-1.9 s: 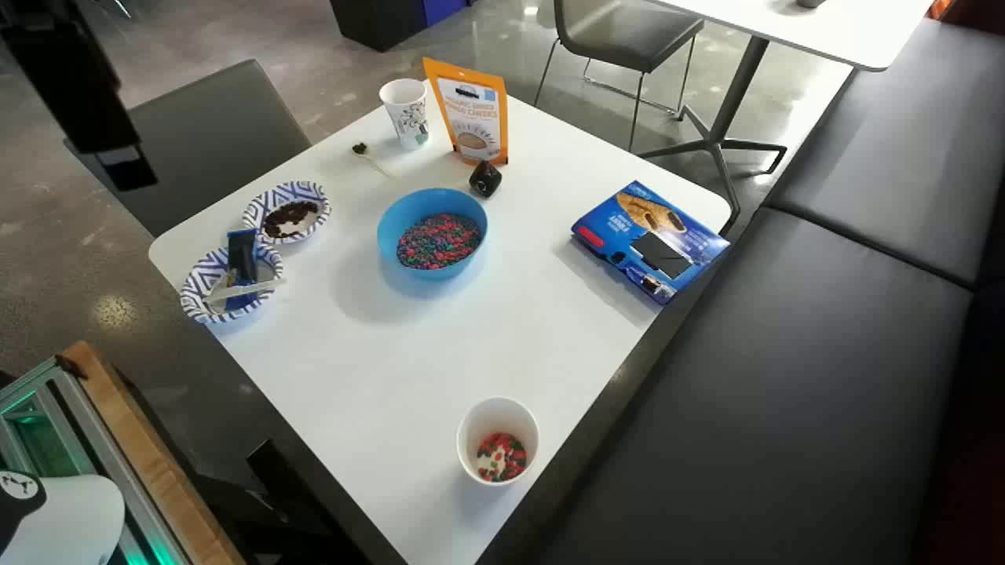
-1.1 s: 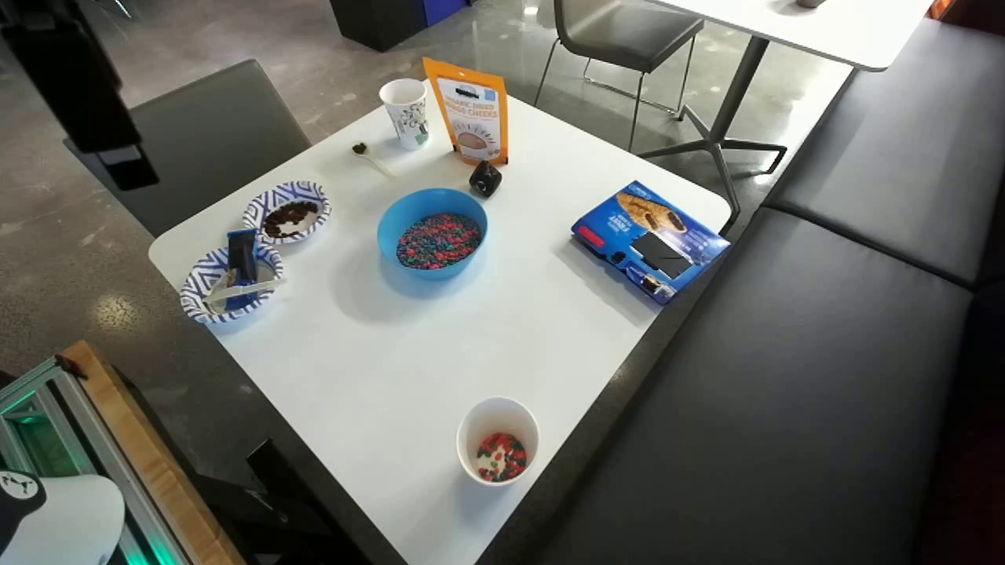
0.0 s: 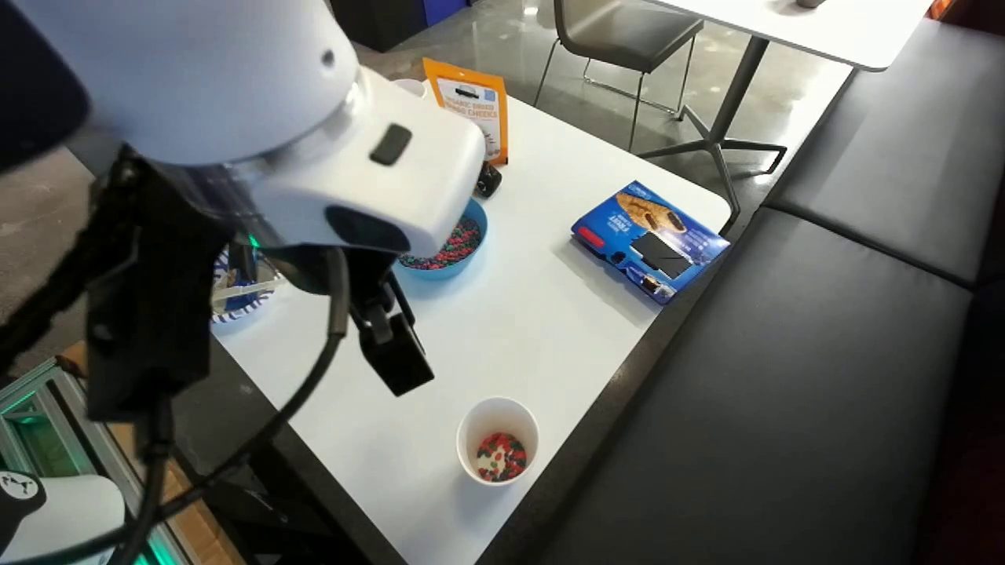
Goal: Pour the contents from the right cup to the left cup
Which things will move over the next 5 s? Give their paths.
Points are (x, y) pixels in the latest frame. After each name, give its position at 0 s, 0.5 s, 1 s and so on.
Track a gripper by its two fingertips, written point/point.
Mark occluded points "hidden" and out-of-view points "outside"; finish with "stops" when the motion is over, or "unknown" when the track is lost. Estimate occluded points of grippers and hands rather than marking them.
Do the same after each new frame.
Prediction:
white patterned paper cup: (496, 444) (496, 444) (496, 444) (493, 438) (482, 420) (456, 382) (414, 325) (393, 288) (372, 225) (350, 161) (337, 131)
gripper: (418, 371)/(382, 290) (460, 422)/(432, 347) (475, 436)/(454, 376) (482, 429)/(475, 409) (483, 413)/(482, 411) (448, 365)/(447, 363) (386, 287)/(384, 285) (388, 292)/(386, 291) (367, 226)/(365, 225) (325, 154)/(323, 154) (321, 123)/(319, 124)

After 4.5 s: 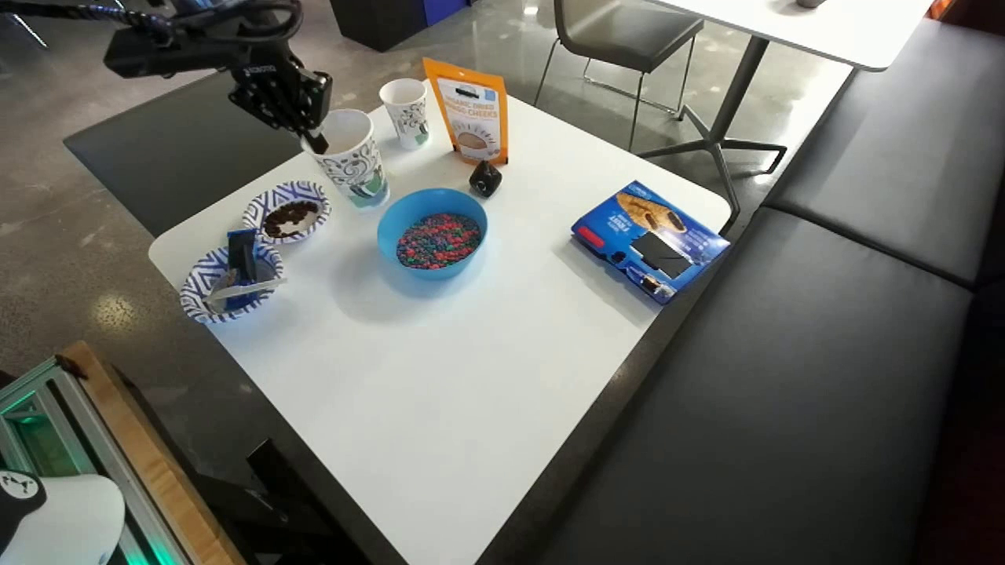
white patterned paper cup: (349, 157) (336, 129) (324, 101) (314, 78) (314, 69) (324, 48) (348, 33) (358, 34) (367, 35) stops
gripper: (324, 152)/(322, 152) (319, 121)/(317, 121) (291, 82)/(289, 81) (289, 69)/(287, 69) (285, 59)/(283, 58) (304, 39)/(302, 38) (327, 27)/(325, 26) (346, 20)/(345, 19) (360, 20)/(359, 18) stops

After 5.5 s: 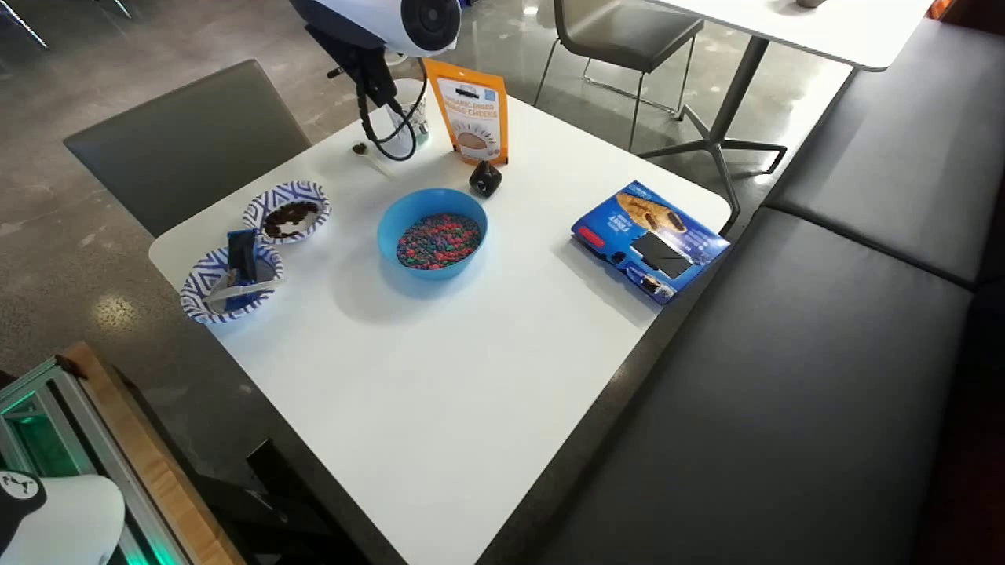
gripper: (367, 18)/(365, 17) (366, 15)/(365, 14) (364, 4)/(363, 3) outside outside outside outside outside outside outside outside

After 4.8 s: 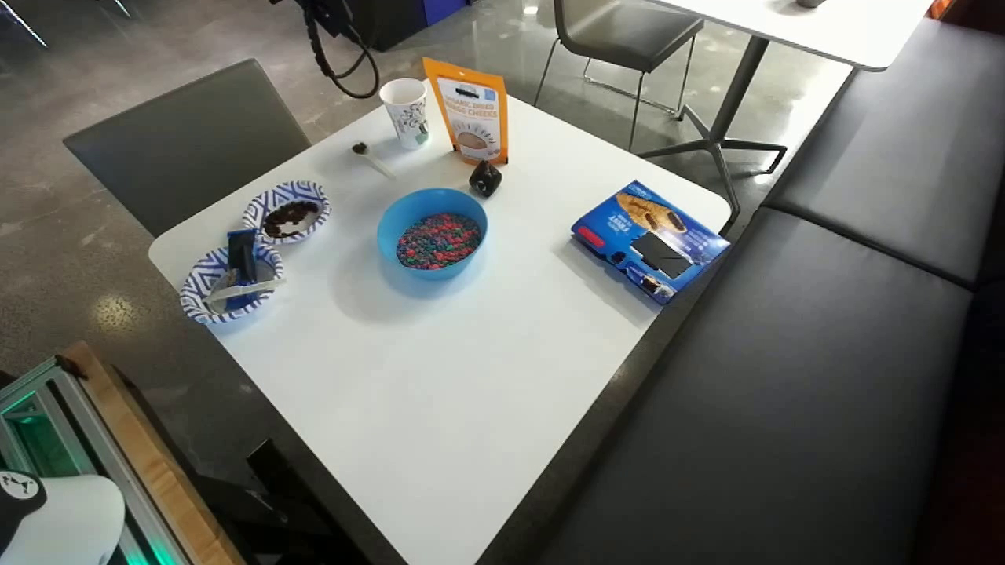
white patterned paper cup: hidden hidden (363, 31) (379, 72) (383, 85) (360, 134) (339, 162) (326, 188) (321, 206) (317, 220) (317, 220)
gripper: outside outside (336, 6)/(335, 5) (358, 62)/(356, 62) (362, 71)/(361, 71) (339, 124)/(337, 123) (320, 154)/(318, 154) (307, 179)/(305, 179) (297, 194)/(295, 193) (300, 212)/(298, 212) (295, 187)/(269, 185)

